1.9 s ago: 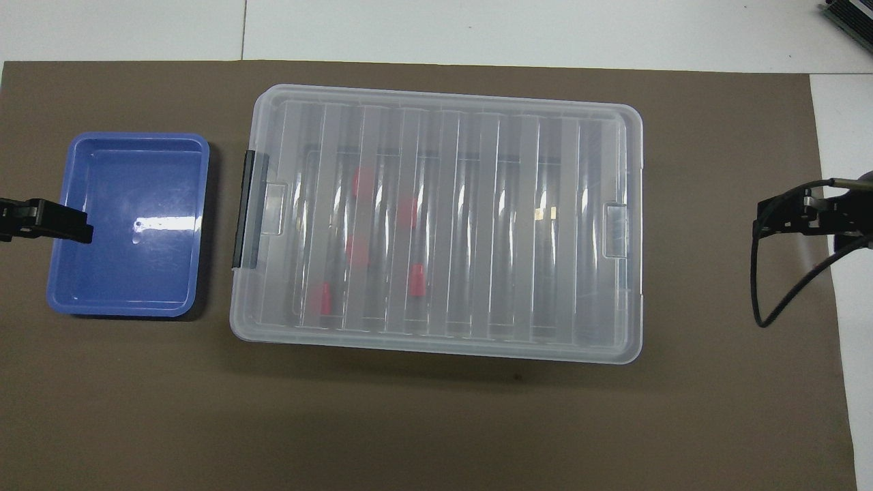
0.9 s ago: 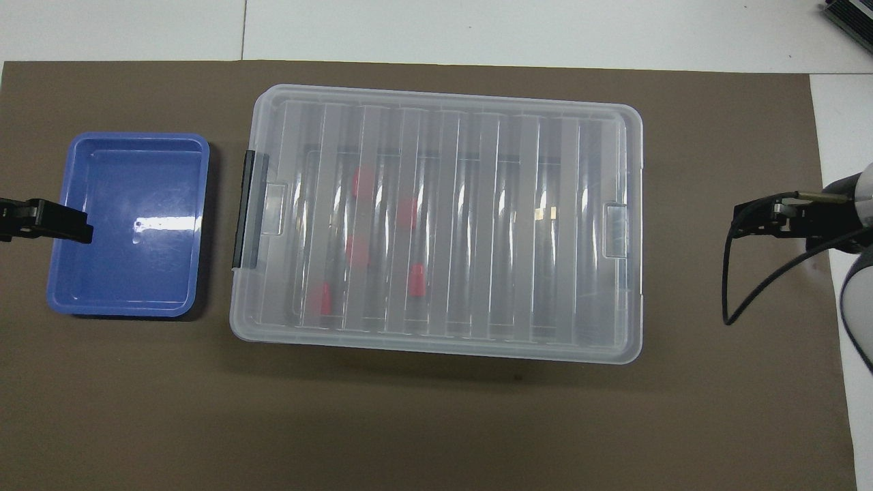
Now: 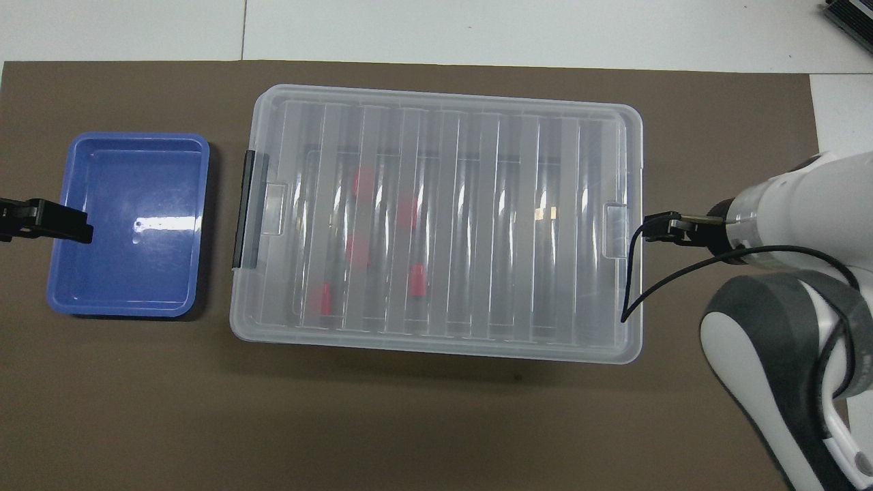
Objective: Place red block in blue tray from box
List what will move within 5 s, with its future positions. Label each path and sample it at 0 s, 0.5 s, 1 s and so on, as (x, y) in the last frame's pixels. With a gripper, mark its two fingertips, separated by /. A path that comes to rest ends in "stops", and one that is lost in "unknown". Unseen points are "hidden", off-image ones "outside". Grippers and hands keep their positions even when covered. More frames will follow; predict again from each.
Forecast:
clear plastic box lid: (441, 224) (441, 224) (468, 225) (505, 226) (563, 230) (582, 231) (594, 232) (601, 232) (608, 233) stops
robot's left gripper: (87, 235)/(11, 234) (86, 237)/(10, 236) (88, 237)/(12, 236) (184, 186)/(113, 200) (316, 196)/(259, 221) (354, 207)/(305, 228) (372, 231)/(326, 248) (375, 252)/(330, 268) (374, 258)/(334, 272) (366, 261)/(347, 268) (369, 255)/(354, 263)
robot's right gripper: (688, 258)/(629, 247) (688, 276)/(630, 266) (714, 279)/(656, 272) (765, 277)/(706, 274) (814, 281)/(756, 282) (838, 284)/(779, 285) (846, 285)/(786, 285) (851, 286)/(791, 285) (866, 283)/(805, 281) (860, 265)/(791, 255) (852, 245)/(775, 227)

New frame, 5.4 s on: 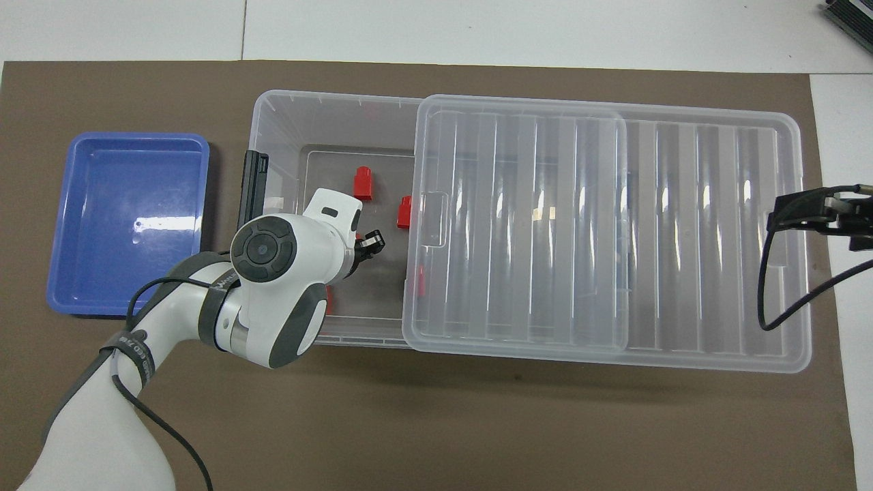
clear plastic box lid: (608, 233) (608, 233) (608, 233) (608, 233) (608, 233) (608, 233) (608, 233) (597, 231) (536, 228) (491, 226) (457, 224)
red block: hidden hidden hidden (62, 181) (93, 197) (112, 210) (137, 220) (141, 223) stops
robot's left gripper: (359, 242)/(343, 251) (303, 211)/(284, 223) (152, 191)/(130, 200) (68, 208)/(46, 207) (107, 220)/(86, 220) (136, 235)/(117, 234) (150, 239)/(133, 239) (154, 240)/(130, 239) (138, 231)/(113, 230) (79, 227)/(45, 228) (110, 237)/(71, 237)
robot's right gripper: (850, 238)/(773, 218) (807, 228)/(734, 207) (796, 236)/(724, 216) (796, 240)/(725, 223) (812, 240)/(786, 232) (831, 240)/(830, 239) (817, 239)/(817, 239) (784, 233)/(783, 233) (731, 242)/(731, 242) (684, 240)/(684, 240) (651, 240)/(651, 240)

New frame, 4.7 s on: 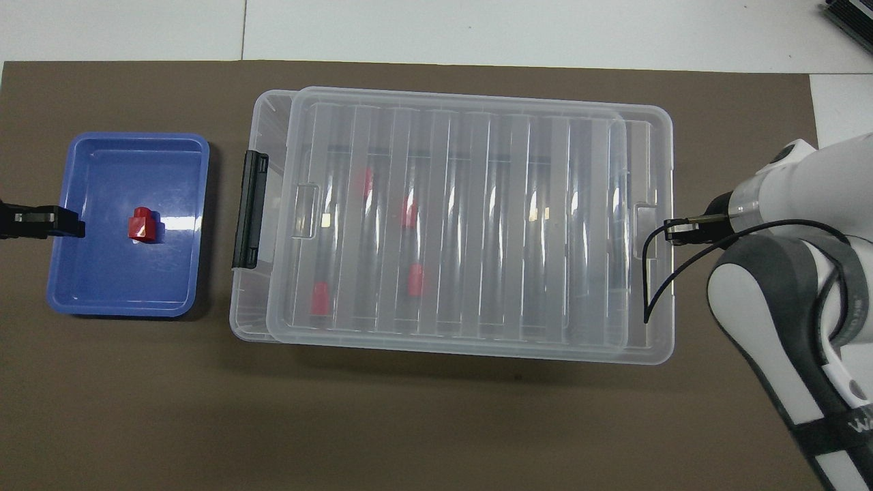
clear plastic box lid: (476, 225) (448, 224) (441, 224) stops
robot's left gripper: (85, 232)/(47, 234) (129, 236)/(90, 237) (177, 218)/(144, 220) (178, 179)/(150, 181) (183, 193)/(140, 197) (177, 224)/(132, 227) (177, 233)/(128, 237) (177, 226)/(111, 232) (142, 219)/(68, 227) (126, 220)/(47, 228) (126, 222)/(48, 230)
robot's right gripper: (669, 239)/(669, 239) (648, 240)/(647, 240) (667, 236)/(652, 236) (769, 228)/(706, 218) (825, 217)/(753, 196) (826, 242)/(752, 220) (822, 248)/(748, 228) (825, 244)/(751, 230) (838, 247)/(764, 231) stops

